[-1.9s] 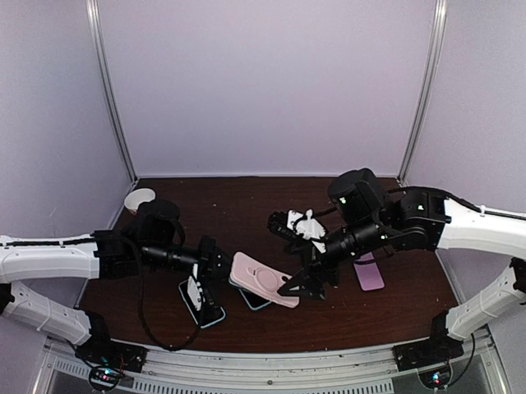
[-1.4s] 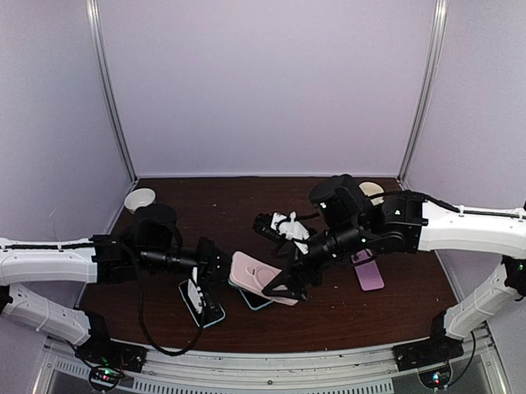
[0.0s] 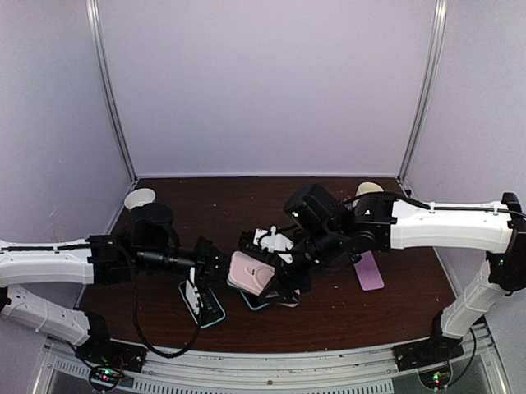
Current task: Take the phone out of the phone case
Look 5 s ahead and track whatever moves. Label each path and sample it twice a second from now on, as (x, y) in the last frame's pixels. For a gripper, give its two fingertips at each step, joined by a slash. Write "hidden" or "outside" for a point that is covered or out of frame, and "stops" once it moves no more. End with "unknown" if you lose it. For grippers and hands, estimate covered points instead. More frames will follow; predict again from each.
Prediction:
pink phone case: (264, 279) (264, 279) (264, 279) (265, 278) (266, 277) (283, 277) (299, 288) (316, 292) (336, 288) (334, 304) (334, 304)
teal phone: (261, 282) (261, 282) (261, 282) (261, 282) (262, 281) (260, 277) (258, 271) stops
robot's left gripper: (243, 271)/(242, 273) (243, 271)/(242, 273) (242, 270)/(242, 271) (243, 270)/(242, 271) (244, 268)/(243, 270) (243, 268)/(242, 269) (239, 263)/(238, 265) stops
robot's right gripper: (260, 299)/(265, 271) (260, 299)/(266, 271) (261, 299)/(266, 271) (263, 299)/(267, 271) (265, 298)/(270, 269) (278, 295)/(283, 268) (296, 309)/(302, 283) (313, 307)/(322, 286) (327, 300)/(344, 283) (327, 297)/(348, 276) (310, 279)/(323, 248)

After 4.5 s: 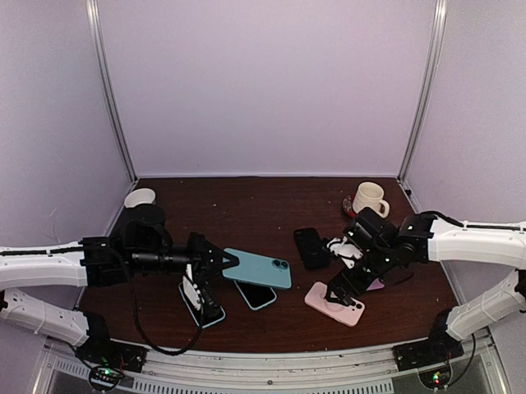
teal phone: (256, 268) (257, 272) (257, 276) (257, 280) (256, 282) (256, 282) (259, 276) (267, 266) (276, 254) stops
robot's left gripper: (236, 261)/(235, 263) (237, 264)/(236, 266) (239, 269)/(238, 270) (238, 271)/(237, 273) (238, 272)/(237, 274) (238, 273)/(237, 275) (238, 263)/(235, 269) (234, 215)/(226, 250) (216, 196)/(224, 243) (178, 200)/(206, 223) (160, 232)/(192, 231)
robot's right gripper: (327, 298)/(349, 276) (312, 280)/(325, 250) (272, 287)/(277, 251) (259, 302)/(262, 265) (257, 298)/(262, 267) (258, 298)/(261, 271) (259, 292)/(265, 266) (270, 266)/(284, 245) (270, 257)/(290, 243) (267, 248)/(287, 239) (269, 257)/(289, 249)

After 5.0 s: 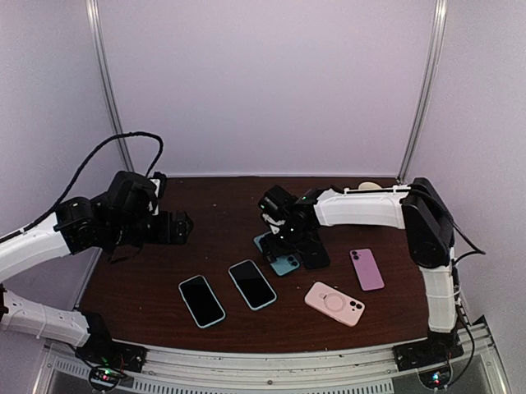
light blue phone case: (252, 285) (252, 285) (252, 285) (252, 285) (252, 285) (252, 285) (252, 285) (253, 281) (258, 250) (262, 237) (262, 235)
pink phone with black screen: (252, 285) (252, 285) (252, 285) (252, 285) (252, 285) (252, 285) (252, 285) (253, 281) (258, 250) (262, 237) (262, 235)
robot's left gripper: (158, 224)/(191, 225) (158, 261)/(190, 255) (156, 265)/(189, 259) (155, 266)/(187, 261) (152, 270)/(184, 264) (153, 271)/(184, 265) (153, 272)/(185, 267) (163, 267)/(192, 265) (182, 238)/(205, 240) (219, 230)/(233, 231) (235, 233)/(242, 233)
robot's right gripper: (268, 256)/(289, 248) (273, 263)/(294, 256) (271, 265)/(299, 254) (252, 269)/(282, 256) (247, 287)/(276, 272) (241, 296)/(270, 281) (245, 299)/(271, 283) (249, 297)/(271, 282) (256, 265)/(277, 245) (268, 263)/(285, 236) (267, 261)/(283, 232)

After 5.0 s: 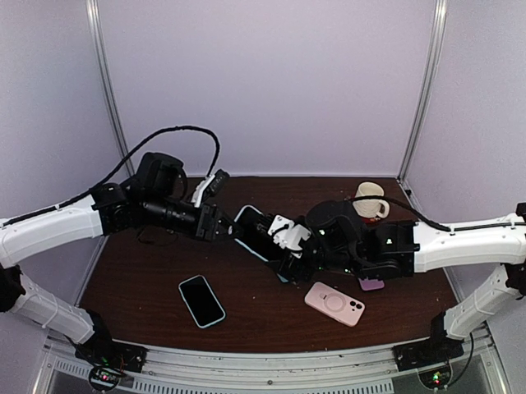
light blue phone case: (262, 235) (263, 234) (260, 230) (259, 232) (262, 233) (263, 227) (261, 226) (259, 232) (257, 237) (266, 246) (277, 255)
pink phone with black screen: (262, 235) (263, 234) (260, 230) (259, 234) (262, 234) (263, 228) (261, 227) (259, 233) (257, 238) (266, 247) (277, 256)
robot's left gripper: (235, 233)/(242, 233) (242, 232)/(244, 232) (236, 227)/(237, 228) (232, 226)/(232, 230) (232, 229)/(231, 234) (228, 220)/(227, 225) (225, 219)/(224, 224) (223, 222)/(222, 228) (223, 219)/(220, 240) (226, 222)/(223, 250) (232, 238)/(227, 261)
robot's right gripper: (267, 261)/(283, 232) (267, 261)/(287, 226) (284, 242)/(312, 208) (307, 268)/(327, 224) (303, 269)/(317, 223) (298, 260)/(307, 223) (292, 248)/(297, 226) (285, 240)/(286, 231) (283, 240)/(284, 234) (302, 239)/(303, 234) (306, 256)/(306, 252)

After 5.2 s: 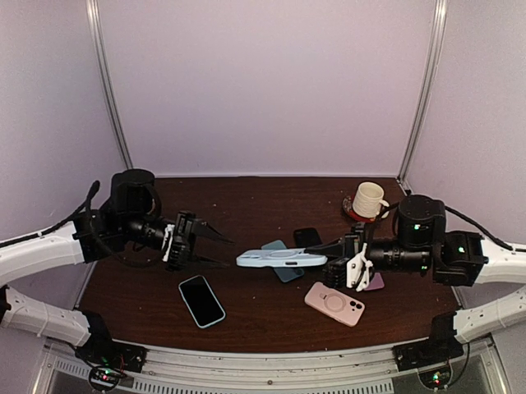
light blue phone case: (281, 259) (280, 263) (278, 264) (278, 268) (277, 272) (276, 279) (273, 284) (273, 285) (276, 284) (279, 283) (292, 276)
pink phone with black screen: (281, 259) (280, 264) (278, 265) (278, 268) (277, 273) (276, 279) (273, 285) (273, 286) (276, 285) (279, 284) (292, 278)
robot's left gripper: (234, 245)/(228, 267) (242, 258)/(235, 278) (244, 266)/(240, 276) (244, 274)/(241, 280) (244, 282)/(241, 288) (244, 290)/(241, 295) (241, 297)/(238, 301) (240, 298)/(237, 302) (237, 291)/(234, 295) (236, 276)/(232, 285) (230, 226)/(228, 250)
robot's right gripper: (306, 256)/(306, 251) (304, 258)/(304, 254) (303, 260)/(302, 256) (301, 262)/(300, 258) (299, 266)/(297, 262) (295, 271)/(294, 268) (291, 278)/(289, 275) (290, 279)/(288, 277) (289, 277)/(287, 274) (292, 271)/(290, 268) (315, 275)/(313, 272)

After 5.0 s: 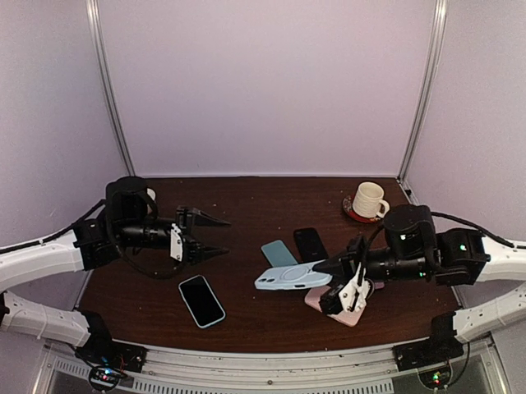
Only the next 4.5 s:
light blue phone case: (293, 276) (292, 252) (286, 246) (277, 254) (274, 259) (272, 267) (270, 279) (268, 290) (269, 282) (268, 267)
pink phone with black screen: (293, 277) (292, 255) (286, 250) (277, 257) (275, 262) (273, 271) (272, 283) (270, 294) (271, 287) (269, 271)
robot's left gripper: (229, 225)/(227, 250) (226, 215)/(225, 251) (230, 231)/(225, 266) (234, 247)/(230, 267) (232, 257)/(230, 266) (230, 268)/(228, 275) (229, 287)/(226, 294) (229, 290)/(226, 296) (231, 287)/(228, 292) (242, 251)/(240, 267)
robot's right gripper: (315, 272)/(314, 269) (318, 251)/(318, 247) (312, 248)/(312, 242) (303, 254)/(303, 249) (300, 257)/(300, 252) (297, 262)/(297, 257) (294, 274)/(292, 269) (294, 286)/(292, 281) (296, 283)/(294, 279) (292, 264)/(291, 259)

